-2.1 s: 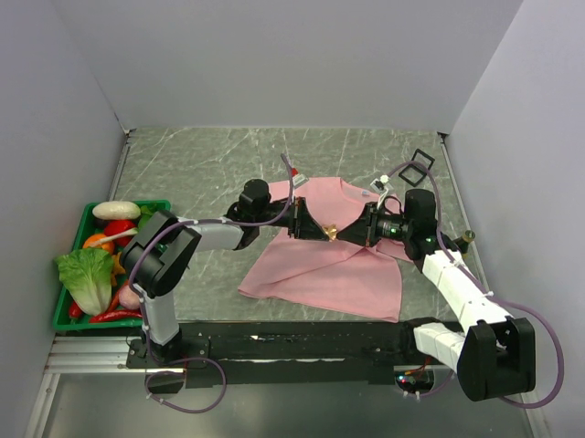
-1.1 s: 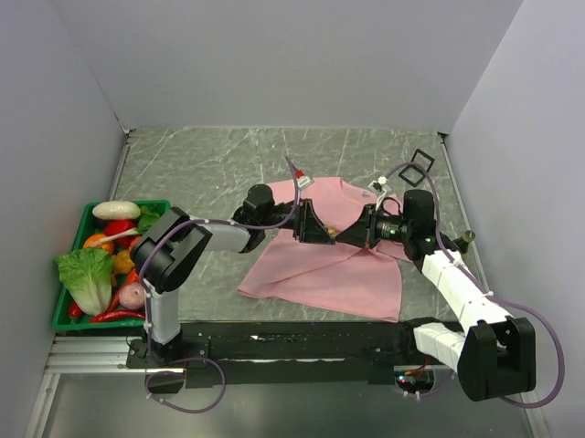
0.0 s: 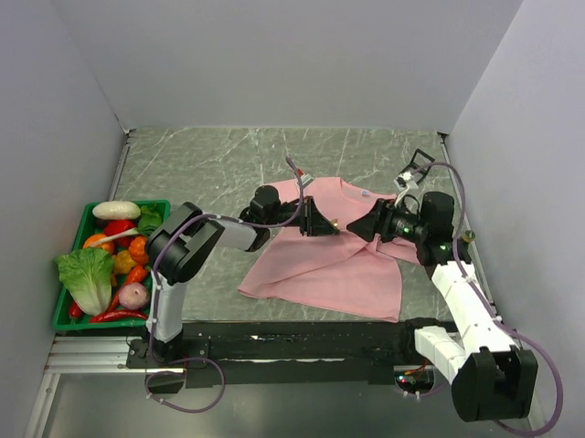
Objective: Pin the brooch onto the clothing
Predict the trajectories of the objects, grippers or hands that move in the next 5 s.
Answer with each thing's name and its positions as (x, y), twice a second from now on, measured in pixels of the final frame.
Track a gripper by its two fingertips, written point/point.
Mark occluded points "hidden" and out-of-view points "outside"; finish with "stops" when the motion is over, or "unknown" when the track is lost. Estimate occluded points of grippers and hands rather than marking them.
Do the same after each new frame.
gold brooch: (333, 224) (340, 224) (346, 230) (346, 230) (348, 231) (350, 232) (351, 233) (352, 233) (355, 233) (358, 233) (361, 233)
robot's left gripper: (339, 231)/(339, 232) (344, 231)/(345, 231) (347, 235)/(348, 235) (348, 234)/(349, 234) (350, 236)/(351, 236) (351, 238)/(352, 238) (352, 239)/(353, 240) (353, 239)/(355, 239) (356, 239)/(358, 240) (359, 237)/(360, 238) (363, 239)/(365, 240)
robot's right gripper: (347, 225)/(360, 223) (365, 223)/(378, 227) (369, 228)/(377, 231) (365, 232)/(369, 233) (368, 233)/(368, 233) stops

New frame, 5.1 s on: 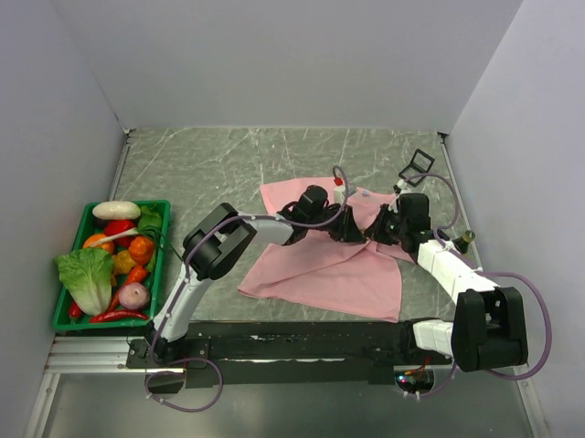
robot's right gripper: (365, 232)/(365, 232) (361, 227)/(371, 230) (363, 230)/(372, 233) (368, 234)/(373, 237) (367, 235)/(370, 236) (367, 235)/(369, 236) (369, 235)/(369, 235) (369, 231)/(369, 231) (364, 234)/(364, 234) (362, 234)/(366, 236) (378, 228)/(388, 234)

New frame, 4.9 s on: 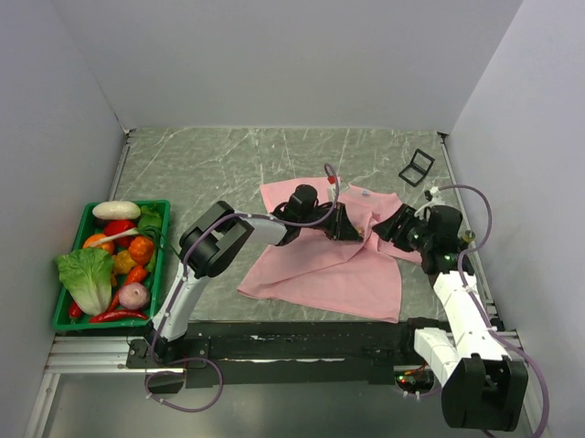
robot's right gripper: (374, 227)/(385, 232) (371, 241)/(380, 248) (363, 235)/(374, 240) (364, 238)/(368, 240) (366, 237)/(366, 237) (362, 235)/(366, 237) (360, 229)/(377, 236) (369, 231)/(376, 234) (367, 232)/(371, 234) stops

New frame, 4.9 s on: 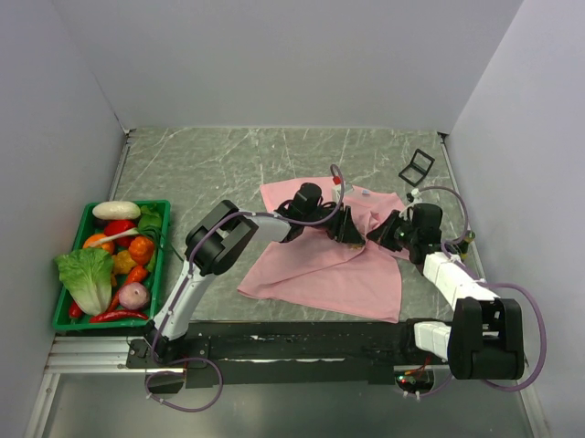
gold brooch: (357, 243) (358, 243) (359, 243) (360, 242) (360, 243) (361, 244) (363, 247) (364, 252) stops
robot's left gripper: (359, 238)/(365, 243) (350, 241)/(359, 246) (351, 246)/(357, 247) (355, 248)/(363, 250) (357, 250)/(361, 249) (353, 246)/(357, 245) (351, 246)/(358, 245) (356, 244)/(365, 244) stops
robot's right gripper: (368, 234)/(368, 234) (369, 235)/(369, 235) (369, 236)/(369, 236) (369, 235)/(369, 235) (370, 233)/(370, 233) (371, 235)/(371, 235) (373, 239)/(373, 239) (377, 245)/(377, 245) stops

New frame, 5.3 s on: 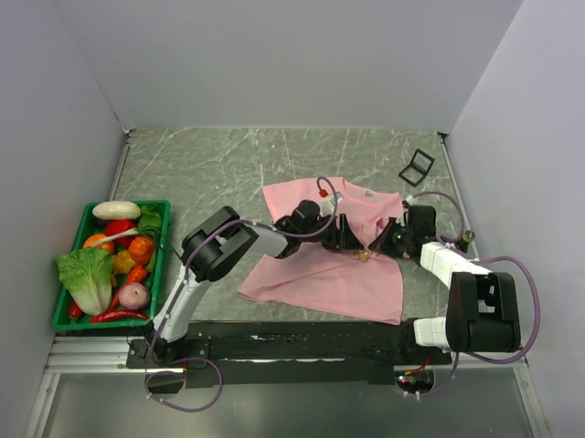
gold brooch: (362, 255) (363, 248) (363, 242) (364, 240) (366, 240) (365, 242) (365, 244) (366, 245) (368, 238) stops
small green bottle: (460, 246) (463, 249) (466, 251) (466, 252) (466, 253) (467, 254) (468, 254) (467, 255) (469, 258) (462, 250) (460, 247)
robot's left gripper: (353, 246)/(362, 247) (348, 247)/(357, 247) (353, 247)/(361, 245) (358, 249)/(366, 247) (361, 249)/(366, 247) (360, 249)/(363, 248) (359, 248)/(362, 247) (361, 248)/(361, 248) (364, 241)/(364, 241) (361, 240)/(361, 240) (360, 239)/(360, 239)
robot's right gripper: (370, 246)/(370, 246) (369, 237)/(369, 237) (369, 234)/(369, 234) (370, 232)/(370, 232) (371, 232)/(371, 232) (372, 235)/(372, 235) (372, 236)/(372, 236) (373, 237)/(373, 237) (372, 234)/(385, 244) (386, 234)/(396, 243) (388, 234)/(395, 241)

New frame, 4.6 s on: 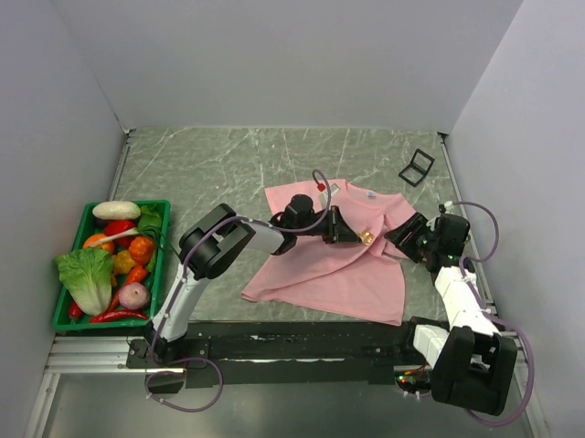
robot's right gripper: (386, 234)/(397, 244) (387, 235)/(393, 241) (381, 232)/(386, 237) (377, 230)/(382, 234) (371, 231)/(375, 234) (370, 233)/(373, 236) (372, 232)/(375, 233) (369, 234)/(371, 235) (366, 233)/(367, 234) (369, 234)/(371, 235) (371, 233)/(372, 233)

